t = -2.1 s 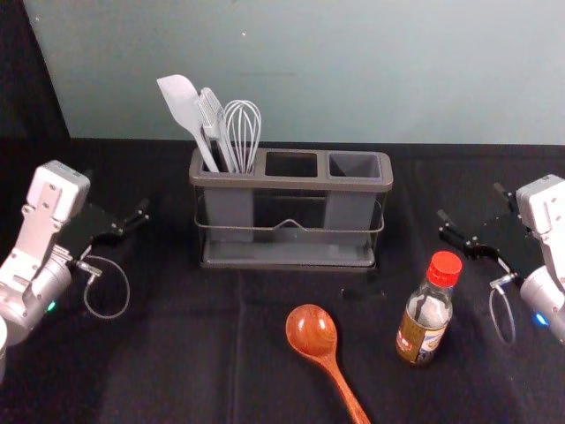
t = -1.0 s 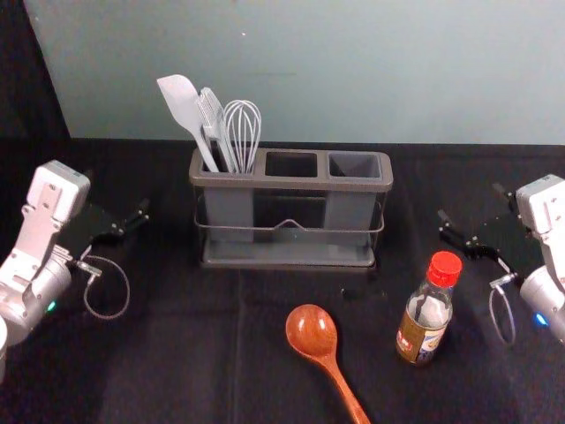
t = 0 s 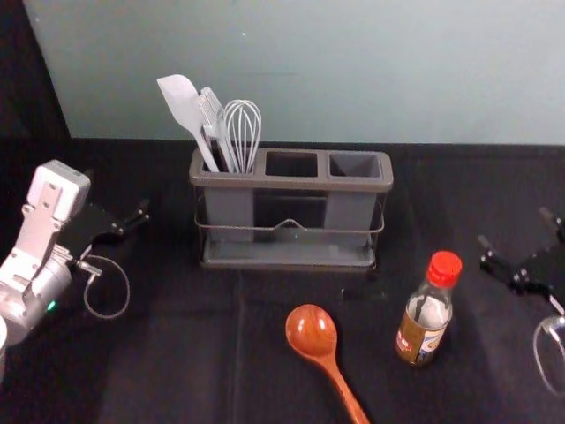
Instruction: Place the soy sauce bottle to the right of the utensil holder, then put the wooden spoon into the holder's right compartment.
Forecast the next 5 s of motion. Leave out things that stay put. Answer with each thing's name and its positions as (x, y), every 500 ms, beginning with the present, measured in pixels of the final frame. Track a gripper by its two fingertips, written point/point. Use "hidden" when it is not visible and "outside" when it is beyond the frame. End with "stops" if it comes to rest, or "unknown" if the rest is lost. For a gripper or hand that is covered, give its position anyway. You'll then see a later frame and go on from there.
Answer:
red-capped soy sauce bottle: (427, 312) (427, 312) (427, 312) (427, 312) (427, 312) (427, 312) (428, 311) (430, 309) (447, 294) (466, 281) (476, 266)
robot's right gripper: (481, 242)/(538, 214) (505, 250)/(563, 227) (478, 253)/(530, 224) (428, 289)/(475, 253) (414, 290)/(462, 253) (408, 279)/(455, 243) (407, 277)/(451, 243) (418, 267)/(442, 249) (434, 255)/(453, 241) (471, 235)/(491, 221) (471, 225)/(490, 212)

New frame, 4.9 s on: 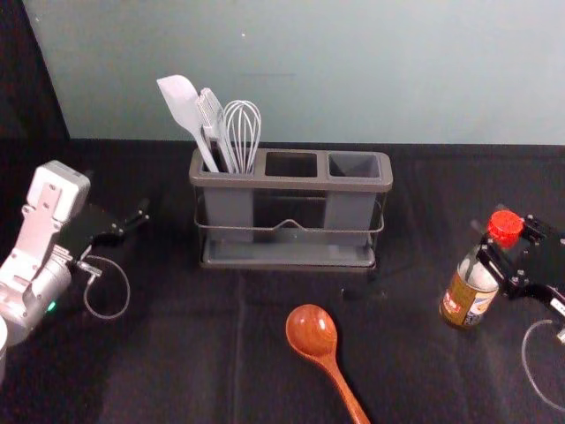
red-capped soy sauce bottle: (480, 272) (461, 240) (442, 223) (428, 211) (419, 206) (414, 205) (411, 205) (408, 210) stops
robot's right gripper: (472, 229)/(492, 215) (455, 199)/(472, 186) (432, 183)/(449, 170) (417, 171)/(433, 159) (409, 165)/(426, 154) (405, 164)/(422, 154) (400, 166)/(417, 155) (396, 161)/(422, 145) (396, 156)/(441, 128) (376, 216)/(421, 180) (337, 295)/(379, 254)

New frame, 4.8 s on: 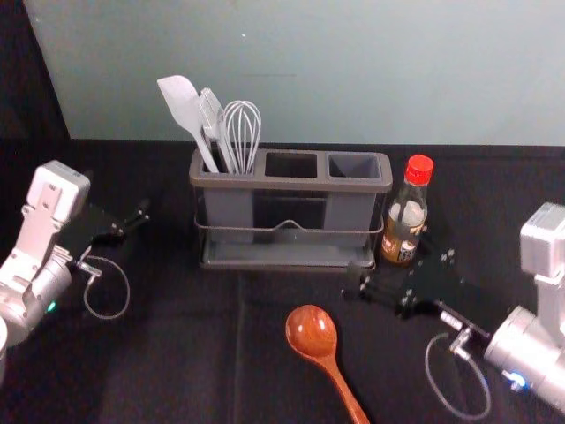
robot's right gripper: (351, 271)/(394, 231) (330, 306)/(371, 264) (330, 305)/(372, 263) (336, 334)/(379, 298) (321, 349)/(367, 310) (288, 342)/(335, 309) (282, 342)/(329, 308) (283, 343)/(329, 309) (284, 345)/(330, 311) (285, 346)/(331, 312) (284, 350)/(329, 315)

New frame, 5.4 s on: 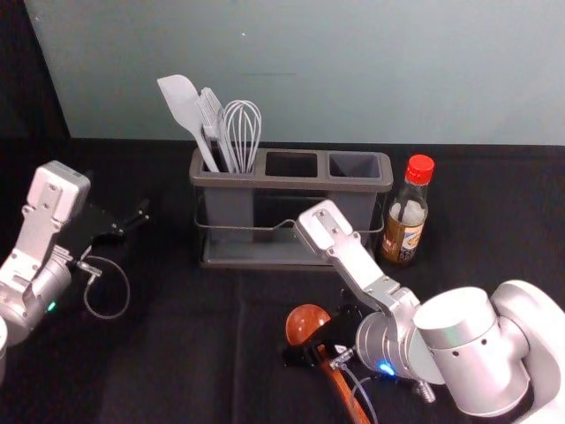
wooden spoon: (327, 359) (327, 358) (336, 359) (356, 356) (372, 335) (382, 315) (385, 307) (403, 255) (410, 169) (385, 108) (358, 82)
robot's right gripper: (283, 352)/(328, 317) (286, 349)/(324, 320) (294, 350)/(331, 319) (312, 358)/(348, 323) (323, 314)/(362, 273) (341, 278)/(387, 237) (341, 278)/(388, 236) (359, 237)/(412, 196) (371, 148)/(433, 101) (345, 80)/(402, 31) (314, 59)/(365, 10)

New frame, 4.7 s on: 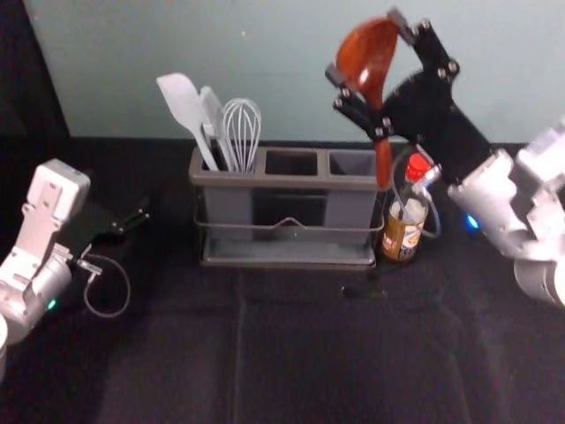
wooden spoon: (372, 90) (349, 77) (346, 107) (343, 137) (341, 158) (339, 163) stops
robot's right gripper: (331, 70)/(385, 20) (306, 58)/(356, 10) (294, 77)/(341, 32) (296, 113)/(341, 72) (309, 132)/(353, 93) (315, 138)/(368, 94) (320, 122)/(378, 78) (336, 150)/(397, 106) (373, 205)/(434, 170) (382, 240)/(441, 207) (396, 230)/(457, 197)

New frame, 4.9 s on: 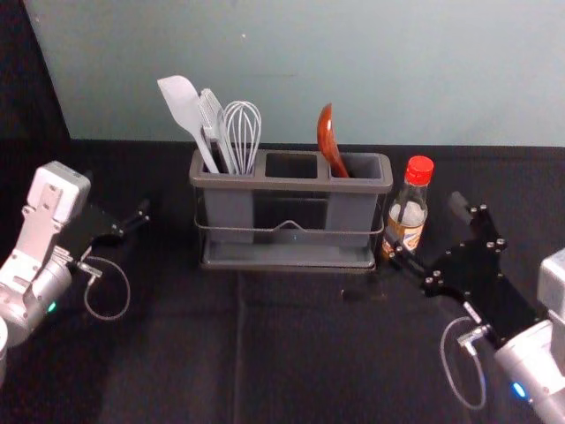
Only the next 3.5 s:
robot's right gripper: (388, 233)/(448, 200) (427, 232)/(484, 204) (441, 200)/(493, 176) (432, 174)/(484, 149) stops

